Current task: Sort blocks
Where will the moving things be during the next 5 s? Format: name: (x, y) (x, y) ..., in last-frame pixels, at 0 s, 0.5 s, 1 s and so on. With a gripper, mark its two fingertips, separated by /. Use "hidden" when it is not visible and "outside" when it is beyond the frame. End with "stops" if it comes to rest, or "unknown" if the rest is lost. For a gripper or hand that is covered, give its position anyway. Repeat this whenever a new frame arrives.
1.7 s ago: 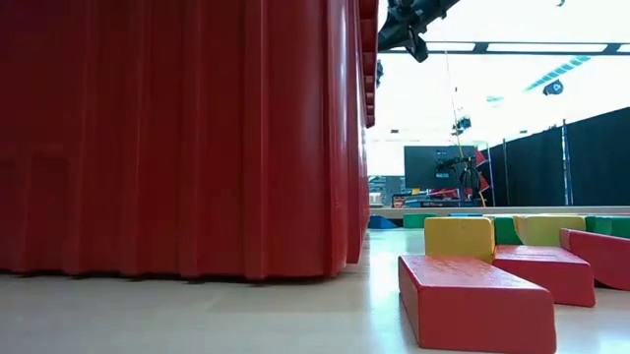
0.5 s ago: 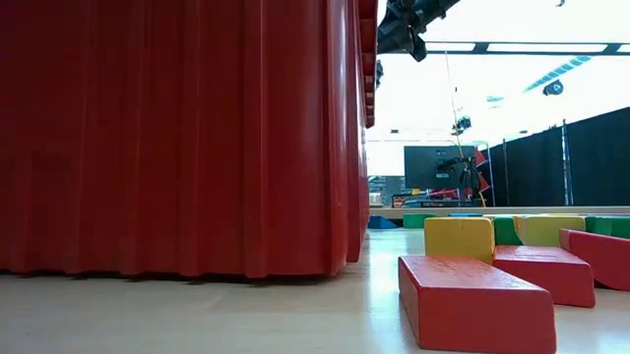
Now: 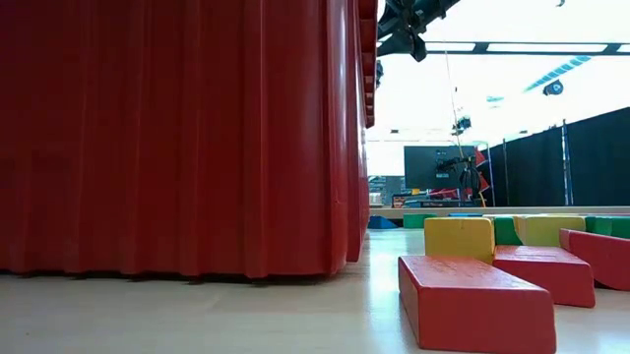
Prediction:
robot gripper: (351, 69)/(348, 41) (351, 70)/(346, 43) (351, 71)/(345, 43) (351, 70)/(345, 43) (351, 69)/(345, 43) (344, 64)/(339, 40) (337, 59)/(332, 37) (330, 54)/(325, 34) outside outside outside

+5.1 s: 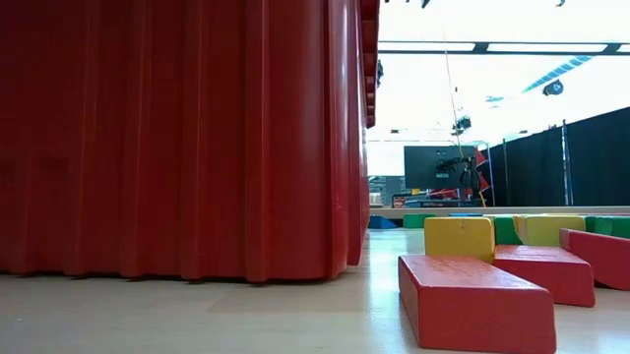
robot gripper: outside outside outside outside outside (342, 64)/(328, 55) (349, 64)/(340, 59) (349, 64)/(340, 59) (349, 64)/(340, 59) (349, 62)/(338, 57) (344, 51)/(332, 46)

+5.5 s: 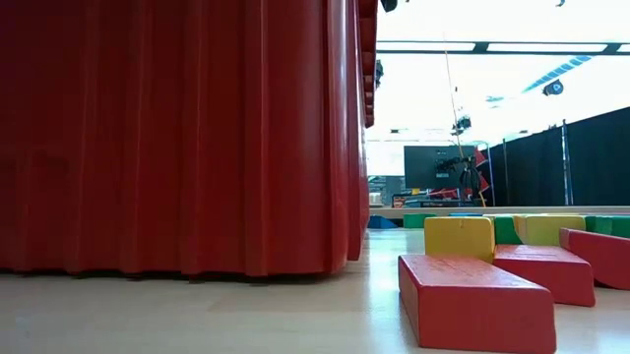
robot gripper: (340, 39)/(325, 34) (335, 46)/(320, 39) (330, 52)/(315, 44) (325, 59)/(310, 49) (330, 69)/(315, 59) (329, 64)/(314, 54) outside outside outside outside outside

